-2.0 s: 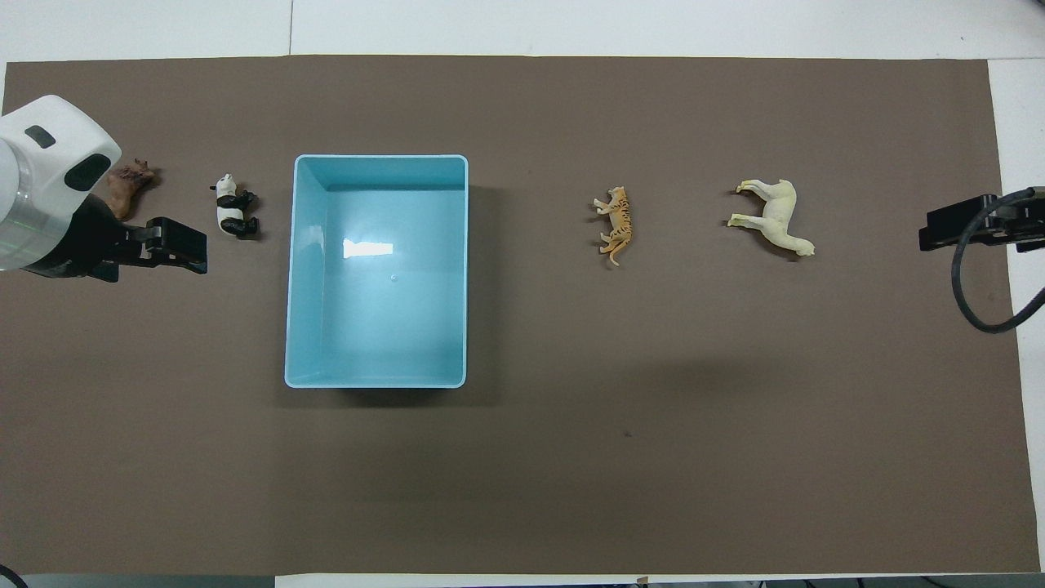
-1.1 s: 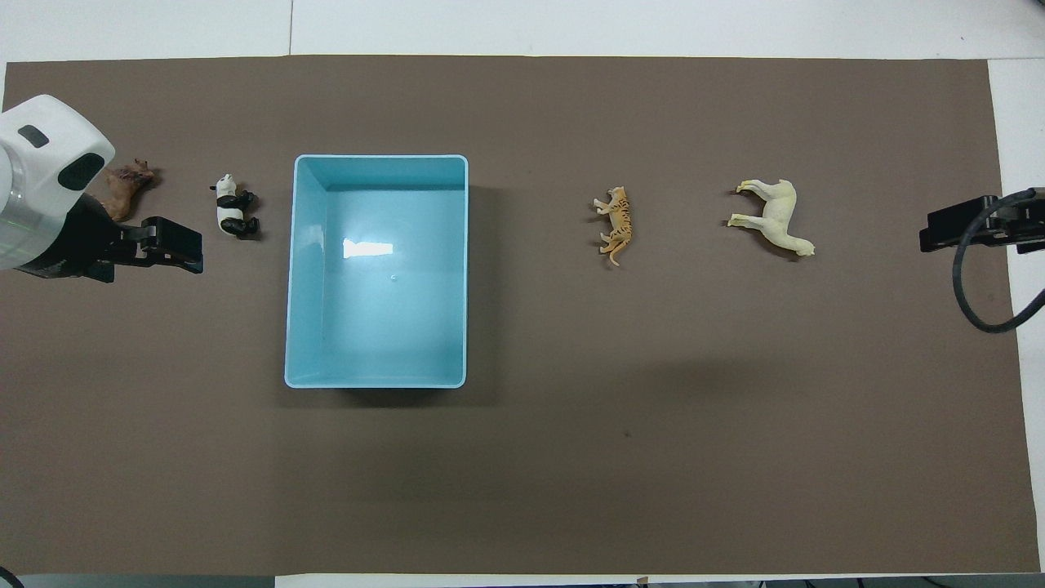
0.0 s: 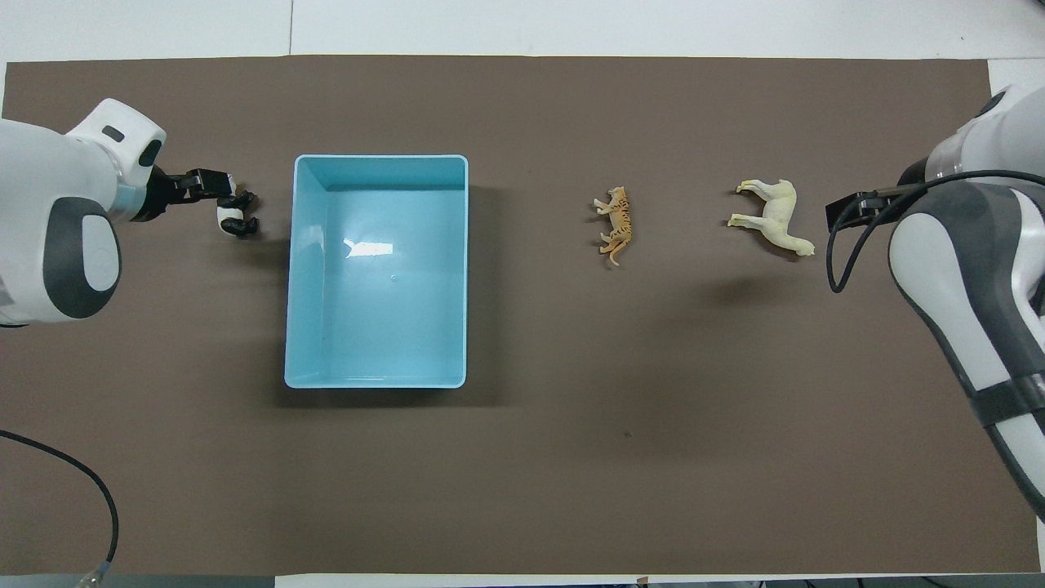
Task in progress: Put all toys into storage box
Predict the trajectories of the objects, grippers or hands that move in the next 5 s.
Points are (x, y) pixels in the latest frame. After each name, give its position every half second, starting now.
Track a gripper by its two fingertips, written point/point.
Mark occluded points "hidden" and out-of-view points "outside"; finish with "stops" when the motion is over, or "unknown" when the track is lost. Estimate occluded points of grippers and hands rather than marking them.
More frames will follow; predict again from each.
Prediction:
toy panda: (233, 207) (233, 207) (233, 207) (223, 199) (213, 182) (289, 204) (426, 282) (445, 282) hidden hidden hidden
cream toy horse: (772, 217) (772, 217) (772, 217) (772, 217) (773, 216) (777, 206) (781, 183) (576, 203) hidden hidden (413, 265)
robot's left gripper: (246, 197)/(190, 209) (261, 211)/(207, 221) (263, 217)/(214, 227) (254, 217)/(224, 223) (224, 193)/(191, 203) (402, 238)/(366, 258) (343, 218)/(292, 258) (183, 184)/(151, 241) (106, 179)/(112, 239) (101, 148)/(125, 205) (109, 135)/(134, 190)
robot's right gripper: (885, 214)/(818, 218) (840, 206)/(779, 208) (817, 206)/(759, 208) (809, 205)/(752, 207) (795, 209)/(758, 210) (787, 208)/(761, 209) (799, 173)/(770, 176) (604, 187)/(571, 188) (438, 243)/(409, 245) (430, 259)/(384, 254) (532, 196)/(462, 174)

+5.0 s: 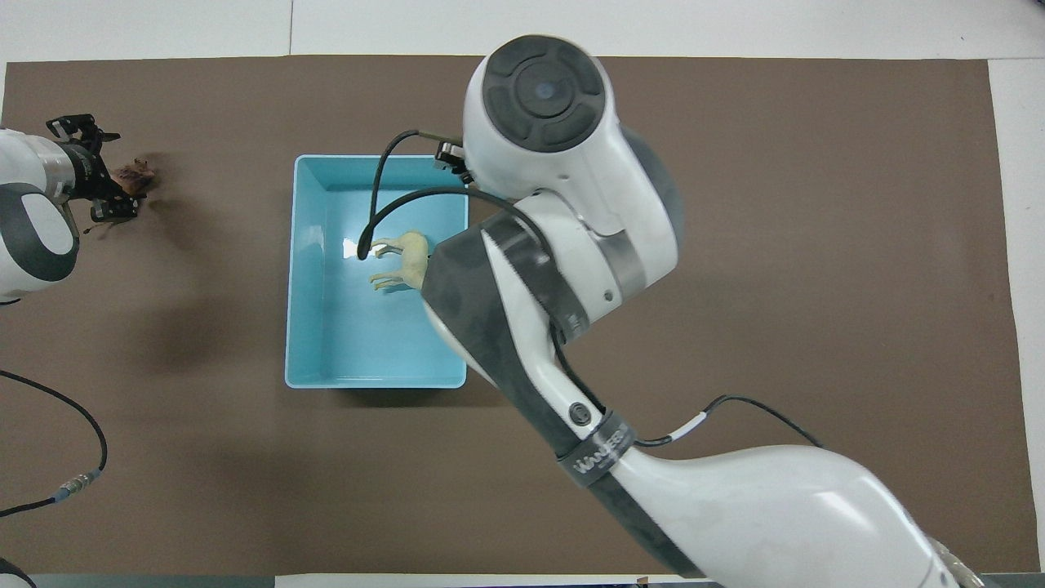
brown toy lion: (124, 193) (124, 193) (119, 189) (122, 164) (258, 204) (358, 243) (376, 260) hidden hidden (376, 260) (376, 260)
orange toy tiger: hidden hidden hidden (616, 224) (616, 224) (612, 222) hidden hidden hidden (374, 359) (374, 359)
robot's left gripper: (109, 135)/(134, 190) (118, 140)/(142, 191) (128, 155)/(140, 180) (147, 136)/(150, 166) (344, 195)/(339, 226) (370, 204)/(367, 250) (237, 155)/(220, 230) (195, 217)/(119, 254) (187, 251)/(102, 264) (187, 271)/(99, 281) (181, 274)/(94, 274)
robot's right gripper: (532, 196)/(462, 174) (643, 175)/(579, 161) (650, 202)/(593, 189) (644, 217)/(591, 205) (622, 215)/(606, 212) (615, 202)/(607, 200) (527, 210)/(517, 209) (383, 262)/(373, 261) (422, 267)/(362, 255) (648, 150)/(568, 141) (908, 130)/(827, 139)

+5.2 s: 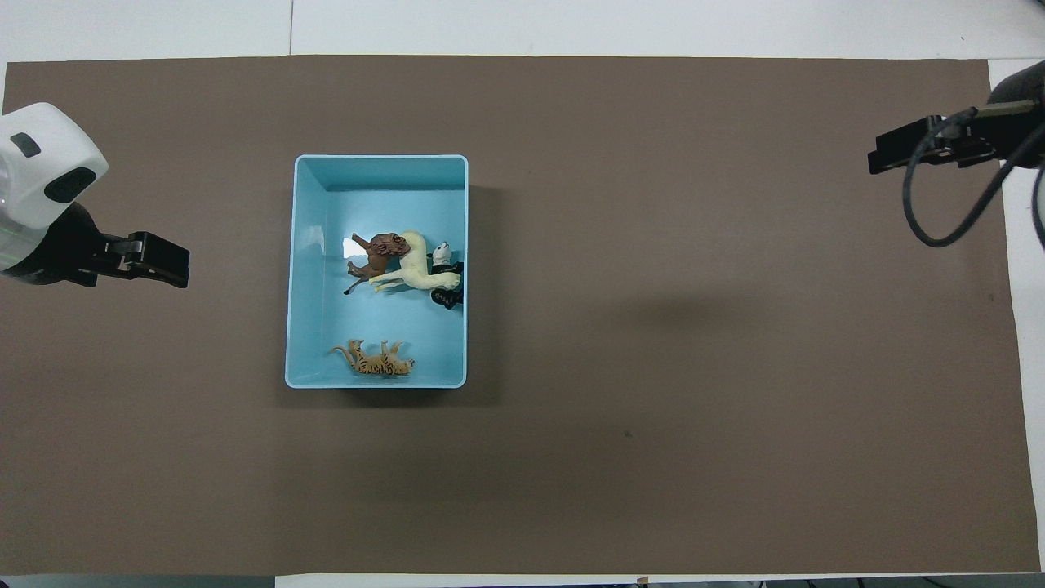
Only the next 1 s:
robot's right gripper: (961, 159)/(877, 165) (1037, 233)/(952, 233) outside/(967, 241)

